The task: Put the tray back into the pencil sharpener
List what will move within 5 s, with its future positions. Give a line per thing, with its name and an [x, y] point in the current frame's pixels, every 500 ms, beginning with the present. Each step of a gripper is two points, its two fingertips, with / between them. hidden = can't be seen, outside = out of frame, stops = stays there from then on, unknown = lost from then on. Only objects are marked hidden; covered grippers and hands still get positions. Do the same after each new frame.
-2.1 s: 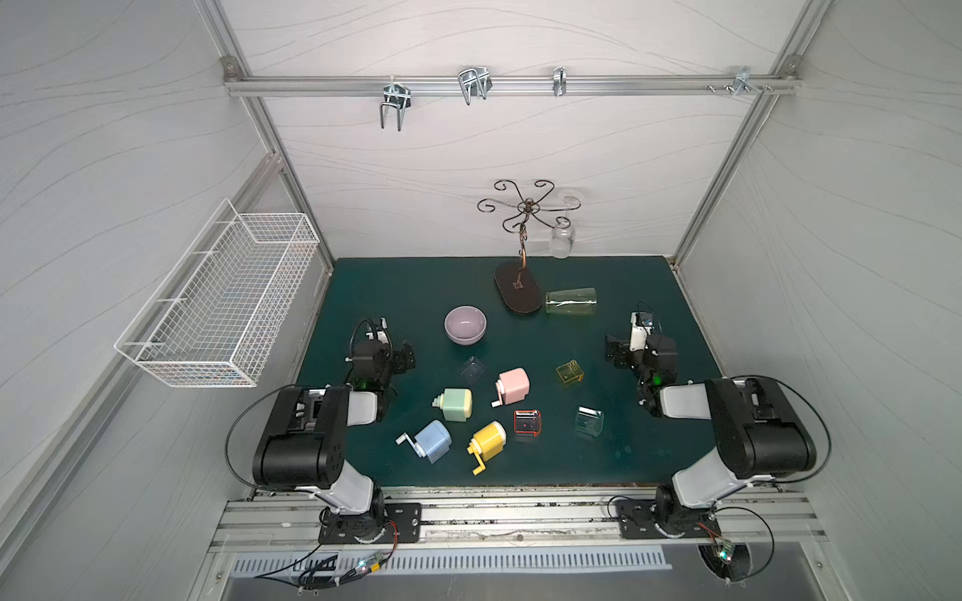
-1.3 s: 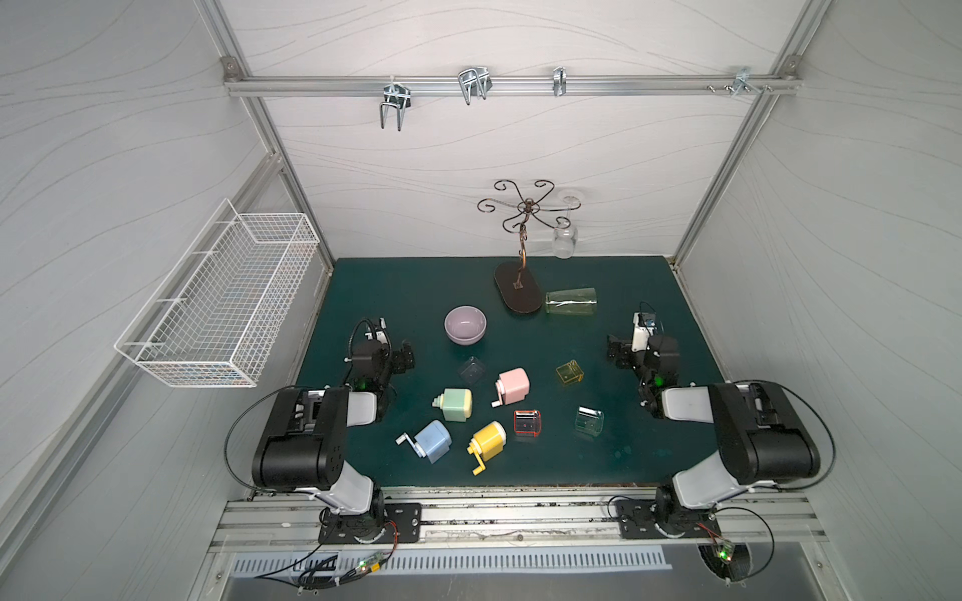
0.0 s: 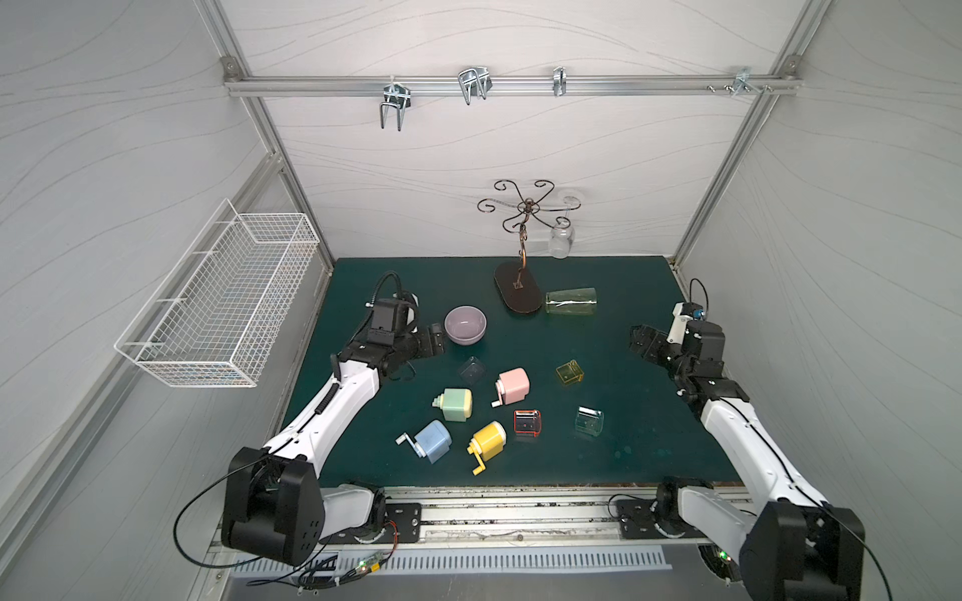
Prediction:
yellow pencil sharpener: [487, 443] [487, 443] [487, 443] [487, 443] [487, 443] [486, 442] [486, 442] [495, 426] [516, 385] [532, 359] [519, 371]
left gripper: [440, 328]/[442, 353] [445, 331]/[448, 359] [431, 342]/[436, 364] [422, 347]/[427, 366] [416, 350]/[420, 367] [415, 350]/[419, 367] [415, 350]/[420, 367] [427, 341]/[428, 366] [460, 336]/[461, 373] [494, 358]/[507, 397] [509, 374]/[516, 407]
right gripper: [633, 329]/[630, 344] [600, 325]/[607, 348] [542, 387]/[545, 410] [510, 413]/[519, 435] [488, 425]/[507, 445] [480, 430]/[501, 448] [479, 431]/[498, 449] [491, 415]/[505, 434] [516, 376]/[524, 397] [529, 350]/[535, 374] [519, 361]/[523, 385]

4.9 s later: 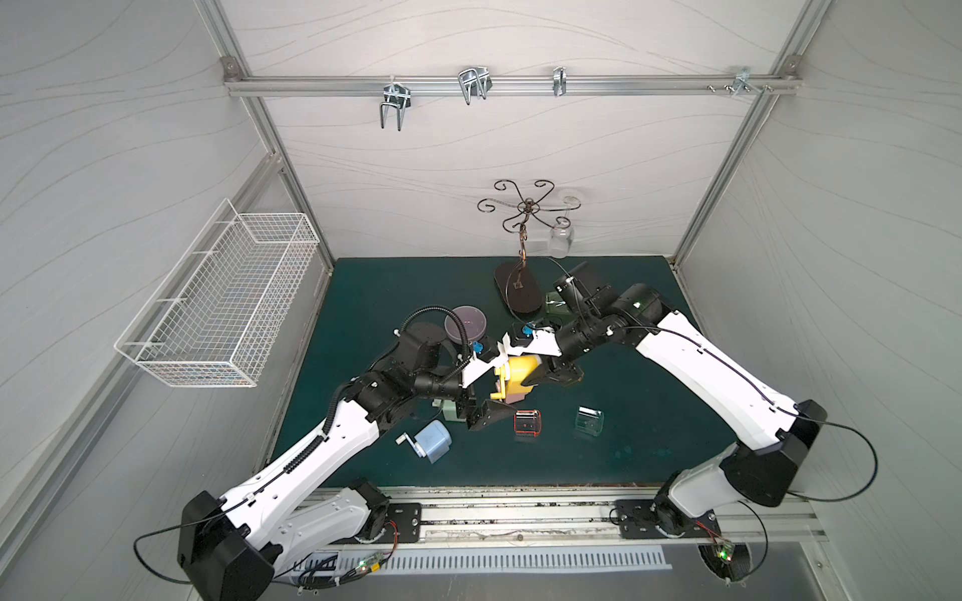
yellow pencil sharpener: [520, 371] [516, 373] [516, 373] [492, 362] [478, 352] [472, 346] [472, 344] [472, 344] [475, 345] [482, 347] [518, 358]
red transparent tray: [526, 424] [526, 424] [526, 424] [526, 424] [526, 424] [526, 424] [526, 424] [526, 423] [528, 421] [531, 418] [555, 400]
left gripper: [508, 376]/[516, 410] [511, 365]/[520, 394] [511, 365]/[520, 392] [488, 354]/[500, 379] [473, 346]/[487, 368] [469, 339]/[483, 361] [469, 338]/[483, 359] [469, 338]/[483, 359] [472, 339]/[485, 360] [479, 341]/[491, 363] [515, 349]/[522, 376]
right gripper: [519, 361]/[523, 385] [519, 361]/[522, 388] [528, 352]/[538, 386] [549, 385]/[552, 412] [544, 416]/[547, 440] [533, 413]/[536, 437] [529, 415]/[532, 437] [526, 416]/[529, 437] [527, 415]/[530, 434] [530, 410]/[533, 431] [559, 392]/[562, 416]

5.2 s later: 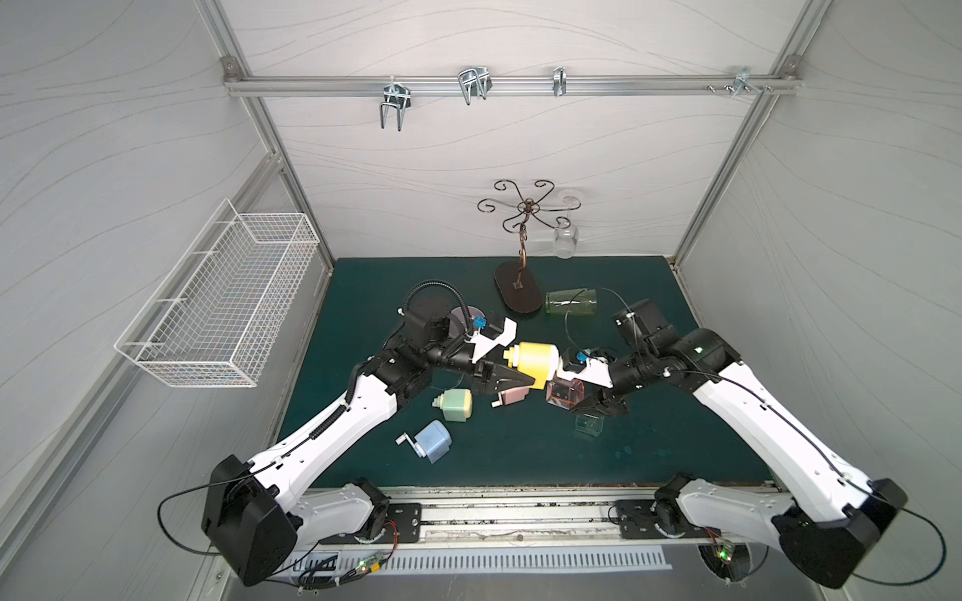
yellow pencil sharpener: [534, 362] [537, 367] [540, 372] [541, 376] [540, 379] [540, 382] [541, 381] stops
left gripper: [531, 353]/[535, 382] [534, 358]/[538, 386] [537, 363]/[541, 390] stops

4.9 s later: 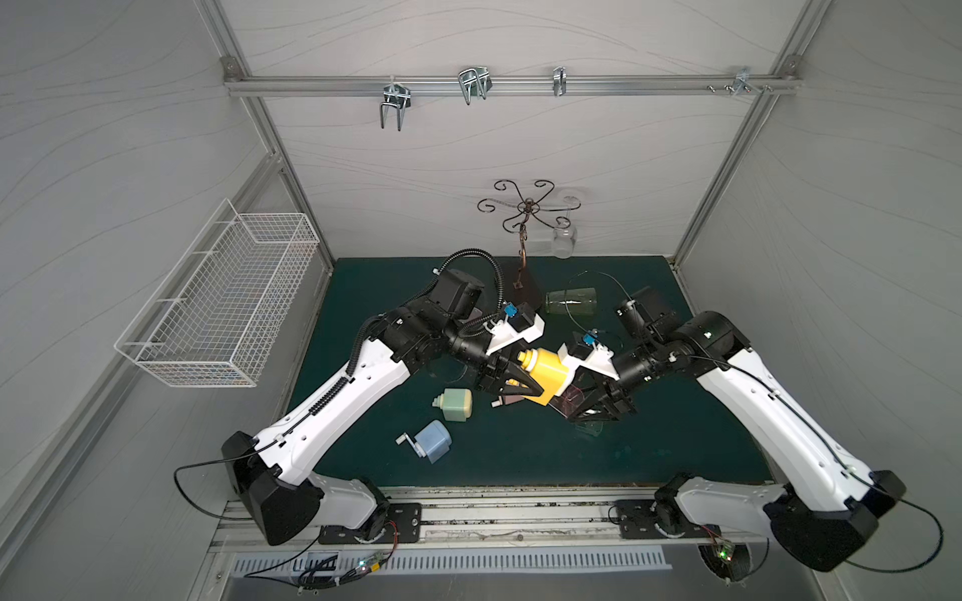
yellow pencil sharpener: [546, 374] [547, 385] [546, 389] [549, 388] [549, 383] [550, 379] [553, 379] [552, 377] [549, 378] [533, 375] [508, 369]
left gripper: [543, 367]/[543, 394] [543, 374]/[540, 404] [541, 379]/[538, 409] [544, 377]/[543, 407] [545, 373]/[545, 403] [546, 370]/[546, 398] [549, 370]/[547, 400] [547, 370]/[547, 398] [546, 370]/[546, 397] [531, 366]/[533, 393] [506, 361]/[512, 387]

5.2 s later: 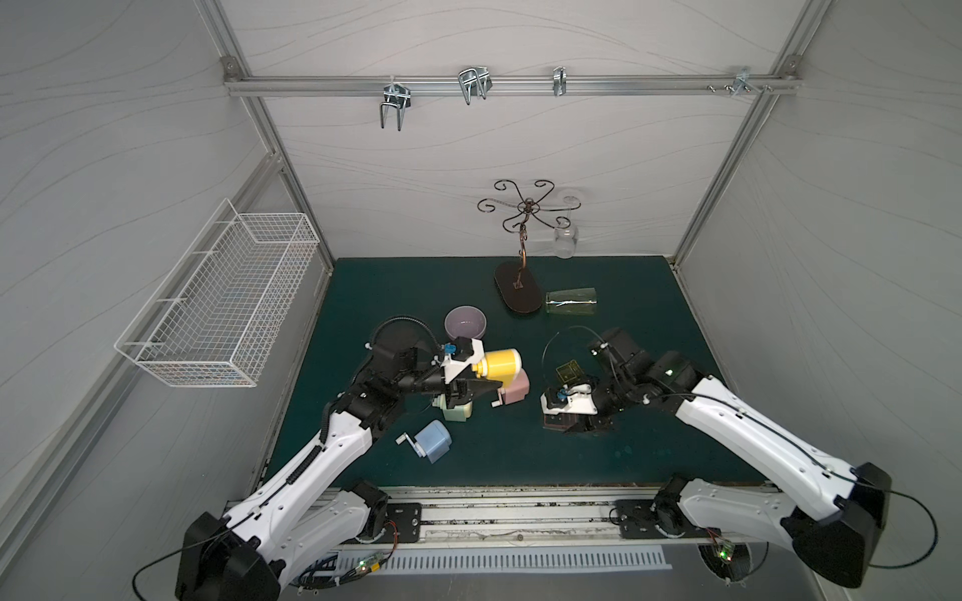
yellow pencil sharpener: [498, 367] [469, 353] [471, 355] [471, 355] [467, 350] [469, 349] [469, 349] [486, 352] [503, 356] [527, 372] [534, 368]
red transparent tray: [559, 418] [540, 434] [535, 440] [534, 437] [534, 437] [534, 437] [534, 437] [548, 416] [563, 394] [570, 368] [566, 362]
left gripper: [496, 359]/[504, 385] [464, 347]/[478, 370] [466, 349]/[479, 371] [466, 349]/[479, 371] [463, 344]/[478, 367] [464, 343]/[479, 365] [464, 343]/[479, 365] [482, 345]/[495, 370] [499, 348]/[510, 376] [524, 364]/[530, 391] [531, 362]/[536, 386]
right gripper: [562, 410]/[565, 431] [538, 427]/[543, 445] [534, 434]/[538, 454] [546, 407]/[547, 428] [546, 412]/[552, 425] [534, 424]/[538, 437] [528, 430]/[532, 442] [546, 407]/[550, 420] [565, 385]/[568, 398] [577, 358]/[580, 371] [570, 353]/[573, 365]

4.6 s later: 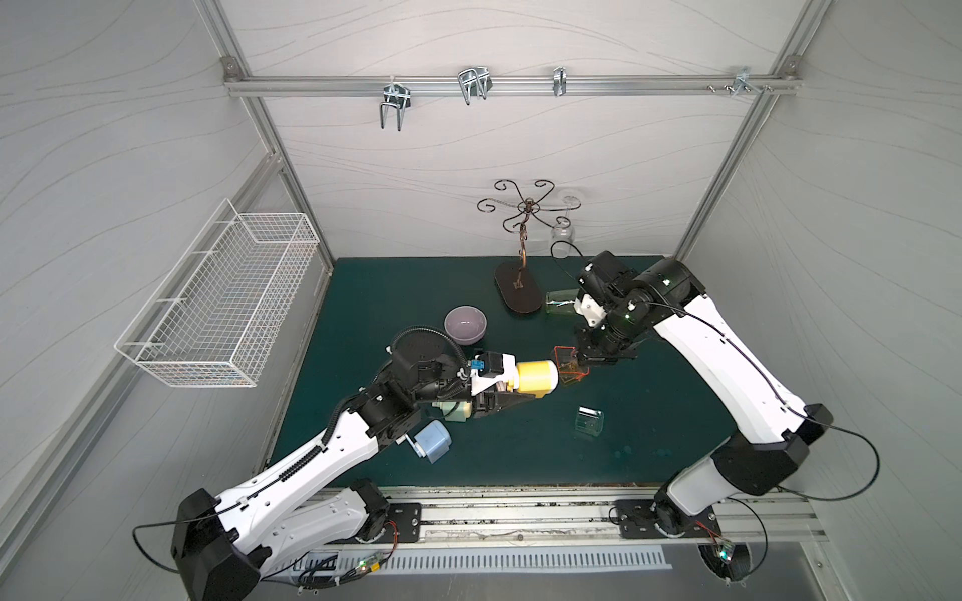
yellow pencil sharpener: [534, 379] [534, 365] [534, 365] [536, 367] [539, 361] [542, 359] [545, 368] stops
left gripper: [531, 371]/[535, 397] [531, 359]/[537, 383] stops

